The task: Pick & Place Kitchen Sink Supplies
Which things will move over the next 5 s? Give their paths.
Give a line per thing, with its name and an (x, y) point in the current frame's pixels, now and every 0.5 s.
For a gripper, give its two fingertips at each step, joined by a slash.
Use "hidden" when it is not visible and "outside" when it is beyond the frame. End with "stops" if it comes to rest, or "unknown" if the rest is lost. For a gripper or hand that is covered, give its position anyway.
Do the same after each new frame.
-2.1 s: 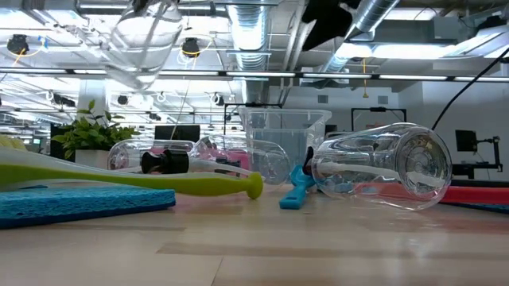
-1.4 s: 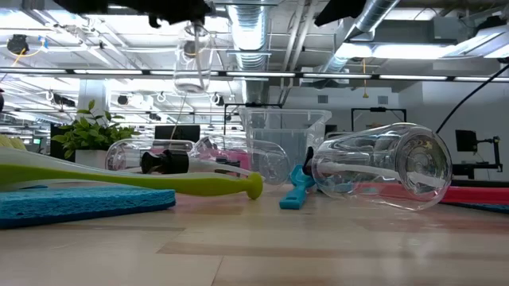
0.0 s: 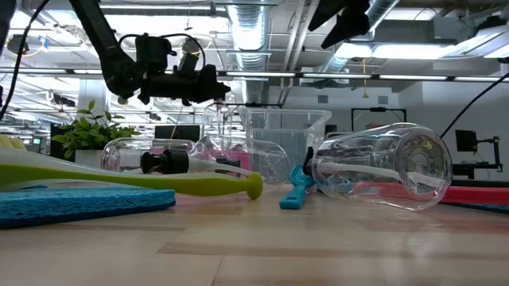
clear pump bottle: (217, 124) (218, 129) (218, 133) (219, 135) (220, 137) (220, 137) (221, 137) (221, 140) (222, 143) (223, 144) (226, 144)
left gripper: (229, 90)/(218, 95) (229, 95)/(218, 99) (229, 100)/(219, 104) (231, 101)/(220, 106) (232, 103)/(221, 108) (233, 104)/(222, 109) (234, 104)/(222, 109) (234, 108)/(223, 112) (235, 112)/(223, 116) (236, 113)/(224, 116) (238, 112)/(230, 116)

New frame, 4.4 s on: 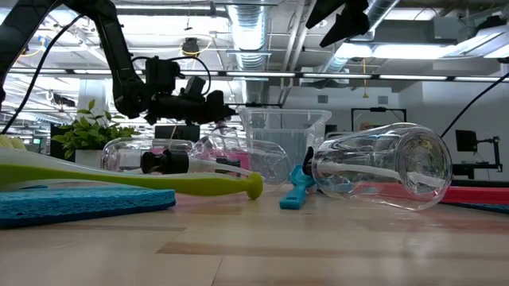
left gripper: (235, 112)/(224, 116) (238, 113)/(228, 117) (237, 108)/(238, 116) (237, 108)/(238, 116) (237, 108)/(238, 116) (234, 108)/(233, 116) (230, 107)/(225, 115) (224, 104)/(215, 111) (218, 79)/(210, 92) (221, 43)/(206, 72) (205, 35)/(154, 65)
right gripper: (305, 28)/(320, 46) (305, 28)/(320, 46) (305, 28)/(320, 46) (305, 28)/(320, 46) (305, 28)/(320, 46) (306, 28)/(320, 46) (306, 28)/(319, 46) (307, 29)/(319, 45) (312, 29)/(323, 47) (320, 28)/(332, 54) (313, 35)/(332, 73)

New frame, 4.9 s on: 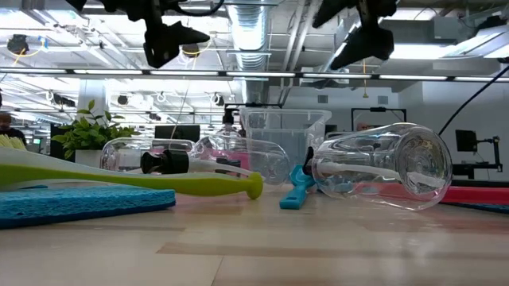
clear pump bottle: (380, 166) (380, 166) (380, 166) (380, 166) (400, 166) (404, 167) (409, 167) (416, 167) (393, 146) (326, 94) (260, 42)
left gripper: (210, 37)/(157, 68) (185, 27)/(141, 52) (161, 17)/(125, 37) (136, 6)/(109, 22) (142, 10)/(115, 27) (142, 10)/(115, 27) (142, 10)/(115, 28) (142, 10)/(115, 28) (142, 10)/(115, 28) outside outside
right gripper: (313, 27)/(331, 68) (310, 66)/(339, 96) (308, 105)/(347, 124) (305, 144)/(355, 153) (309, 177)/(355, 172) (312, 177)/(347, 173) (316, 178)/(339, 174) (320, 179)/(334, 174) (314, 158)/(323, 151) (295, 103)/(296, 94) (276, 49)/(269, 37)

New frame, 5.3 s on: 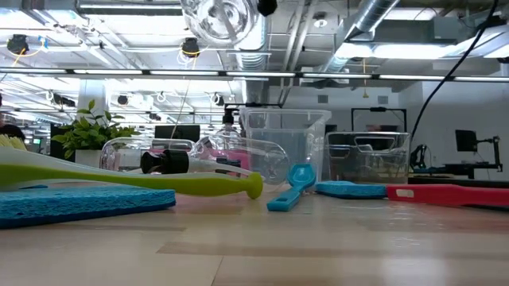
clear pump bottle: (220, 11) (201, 14) (183, 16) (184, 15) (186, 11) (188, 17) (188, 21) (192, 19) (204, 16) (176, 57) (193, 103)
left gripper: outside outside (78, 0)/(56, 3) (84, 4)/(59, 6) (88, 7)/(63, 8) (89, 9)/(64, 10) (89, 10)/(64, 10) (89, 10)/(64, 10) (203, 0)/(170, 20) (188, 10)/(173, 20) (204, 64)/(189, 70)

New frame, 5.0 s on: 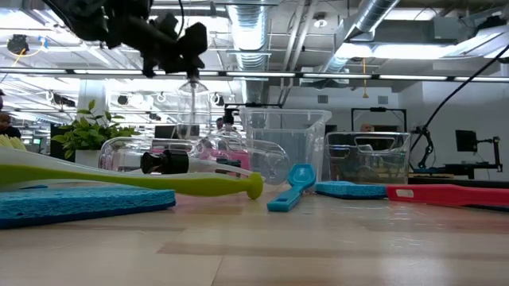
clear pump bottle: (193, 103) (195, 118) (197, 132) (199, 142) stops
left gripper: (204, 64)/(189, 70) (206, 81)/(192, 85) (208, 97)/(194, 101) (211, 107)/(196, 111) (213, 108)/(196, 113) (217, 108)/(198, 115) (218, 93)/(202, 101) (218, 75)/(207, 82) (190, 72)/(171, 80) (154, 72)/(125, 82) (119, 72)/(79, 83)
right gripper: outside outside (317, 6)/(325, 14) (317, 7)/(326, 15) (317, 7)/(326, 15) (317, 7)/(326, 15) (319, 8)/(336, 9) (320, 10)/(348, 2) (307, 29)/(328, 26) (289, 52)/(300, 58) (272, 75)/(272, 91)

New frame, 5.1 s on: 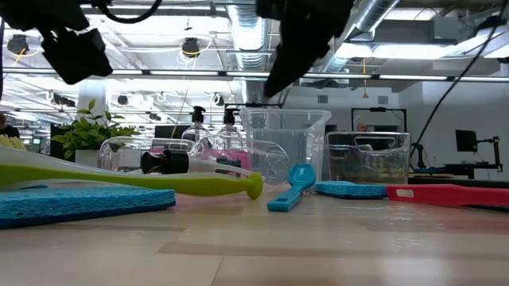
clear pump bottle: (221, 161) (221, 161) (221, 161) (221, 161) (220, 161) (220, 161) (216, 161) (212, 161) (208, 161) (204, 161) (200, 160)
left gripper: (112, 72)/(70, 83) (115, 68)/(70, 82) (118, 67)/(71, 81) (119, 66)/(72, 81) (121, 66)/(73, 80) (122, 65)/(74, 80) (124, 64)/(74, 79) (125, 62)/(75, 79) (126, 60)/(76, 78) (126, 58)/(76, 77) (127, 56)/(77, 76)
right gripper: (269, 79)/(266, 97) (243, 116)/(249, 128) (238, 128)/(249, 140) (242, 131)/(255, 144) (242, 139)/(258, 151) (241, 147)/(262, 158) (240, 153)/(261, 164) (238, 158)/(258, 168) (236, 158)/(255, 167) (234, 159)/(251, 166) (231, 159)/(247, 164)

